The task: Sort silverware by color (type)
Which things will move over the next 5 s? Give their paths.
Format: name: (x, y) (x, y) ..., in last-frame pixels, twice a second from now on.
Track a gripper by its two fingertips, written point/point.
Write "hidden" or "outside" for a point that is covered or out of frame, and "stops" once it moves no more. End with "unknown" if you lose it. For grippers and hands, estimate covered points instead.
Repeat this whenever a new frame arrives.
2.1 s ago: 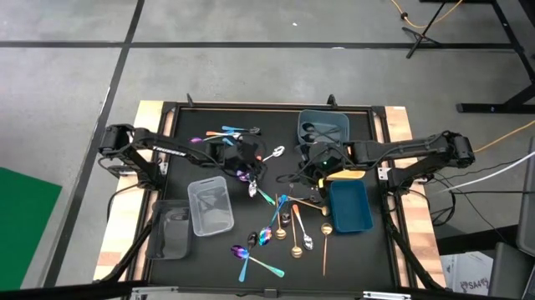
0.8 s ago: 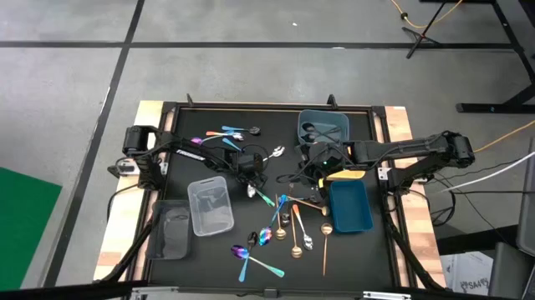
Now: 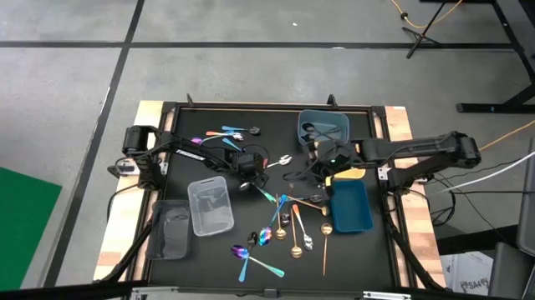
silver spoon with orange handle: (253, 175) (271, 171) (281, 169) (286, 168) (292, 167) (294, 167) (295, 168) (295, 169) (296, 169) (314, 167) (331, 163)
robot's left gripper: (257, 175)/(257, 175) (273, 174)/(273, 174) (290, 164)/(290, 164) (295, 160)/(295, 160) (298, 164)/(298, 164) (299, 169)/(299, 169) (299, 169)/(299, 169) (299, 169)/(299, 169) (297, 164)/(298, 167) (297, 163)/(299, 170) (297, 164)/(299, 171)
robot's right gripper: (297, 180)/(296, 177) (322, 167)/(321, 164) (321, 150)/(322, 147) (305, 150)/(306, 147) (303, 160)/(303, 157) (300, 167)/(300, 164) (299, 165)/(298, 162) (298, 164)/(298, 163) (298, 161)/(298, 161) (309, 157)/(309, 157) (334, 150)/(334, 150)

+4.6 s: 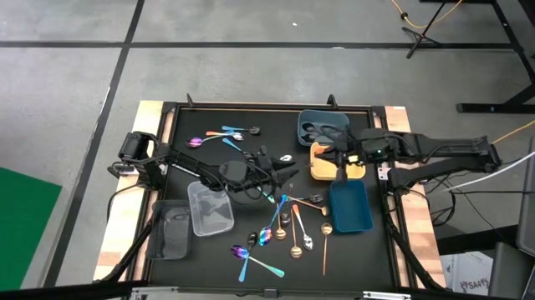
silver spoon with orange handle: (318, 166) (334, 162) (340, 158) (334, 159) (334, 164) stops
robot's left gripper: (297, 164)/(299, 171) (297, 164)/(299, 172) (296, 164)/(299, 172) (296, 166)/(299, 173) (296, 166)/(299, 173) (296, 166)/(299, 173) (296, 166)/(299, 173) (296, 166)/(299, 173) (294, 163)/(295, 170) (279, 166)/(280, 171) (258, 173)/(257, 178)
robot's right gripper: (315, 155)/(315, 155) (335, 151)/(335, 151) (335, 155)/(335, 155) (332, 158)/(332, 158) (330, 160)/(330, 160) (330, 161)/(331, 157) (328, 161)/(330, 156) (328, 161)/(330, 156) (328, 156)/(330, 151) (320, 149)/(322, 144) (315, 147)/(317, 142)

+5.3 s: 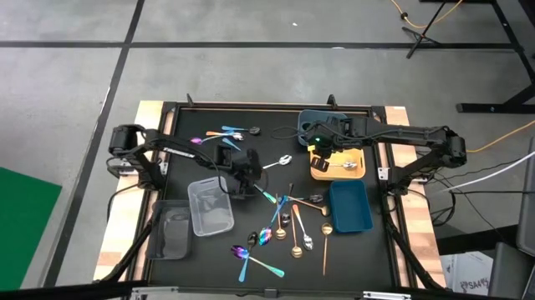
iridescent spoon with green handle: (256, 187) (256, 187) (256, 187) (256, 186) (258, 184) (258, 182) (244, 202) (217, 211) (205, 203) (207, 208) (210, 210)
robot's left gripper: (256, 179)/(255, 184) (255, 179)/(254, 182) (256, 178)/(254, 185) (254, 182)/(253, 187) (254, 184)/(254, 185) (257, 182)/(256, 183) (237, 200)/(236, 200) (215, 206)/(215, 207) (202, 198)/(202, 199) (203, 205)/(203, 206) (209, 206)/(208, 207)

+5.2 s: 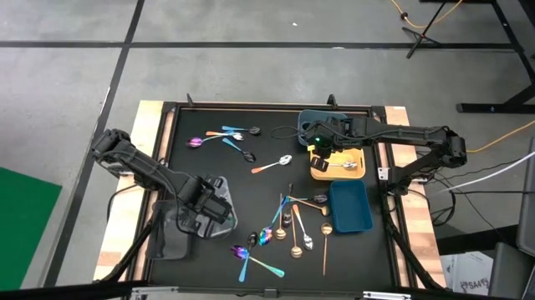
iridescent spoon with green handle: (211, 210) (222, 212) (228, 214) (222, 212) (222, 210) (224, 212) (225, 213) (226, 213) (225, 213) (222, 210) (219, 206)
robot's left gripper: (208, 205)/(208, 206) (220, 209)/(220, 209) (223, 212)/(223, 212) (220, 211)/(219, 213) (219, 211)/(219, 212) (242, 217)/(241, 218) (263, 219)/(263, 220) (254, 221)/(254, 222) (246, 223)/(246, 224) (237, 221)/(237, 222) (232, 222)/(232, 223)

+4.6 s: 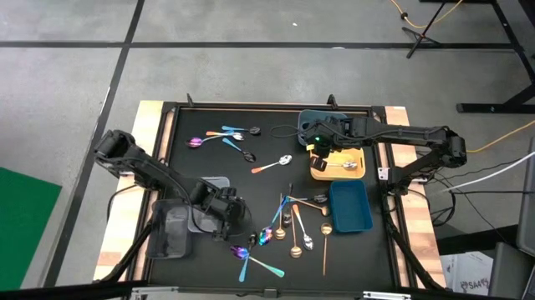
robot's left gripper: (236, 222)/(235, 223) (231, 221)/(231, 222) (230, 217)/(230, 218) (233, 201)/(233, 202) (234, 201)/(234, 202) (235, 201)/(235, 202) (235, 201)/(235, 202) (236, 201)/(236, 203) (236, 202)/(236, 203) (236, 201)/(236, 202) (237, 197)/(238, 198)
robot's right gripper: (312, 148)/(314, 143) (312, 148)/(314, 143) (312, 148)/(314, 143) (289, 150)/(290, 145) (273, 161)/(273, 156) (272, 167)/(272, 162) (272, 164)/(272, 159) (274, 167)/(274, 162) (274, 167)/(274, 163) (274, 165)/(274, 165) (278, 162)/(278, 162)

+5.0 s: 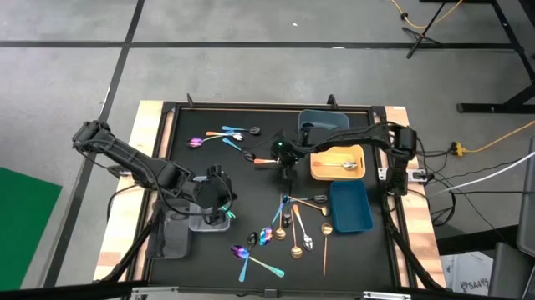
silver spoon with orange handle: (277, 161) (296, 156) (316, 152) (332, 149) (331, 152) (329, 152) stops
robot's left gripper: (237, 197)/(238, 198) (241, 173)/(242, 174) (242, 157)/(242, 158) (241, 153)/(242, 153) (242, 153)/(242, 154) (242, 154)/(242, 154) (242, 154)/(242, 154) (242, 153)/(242, 154) (242, 153)/(242, 154) (244, 155)/(245, 157) (257, 169)/(259, 175)
robot's right gripper: (278, 162)/(278, 162) (293, 155)/(293, 155) (325, 154)/(325, 154) (338, 151)/(338, 151) (339, 166)/(339, 166) (336, 158)/(336, 158) (334, 165)/(334, 165) stops

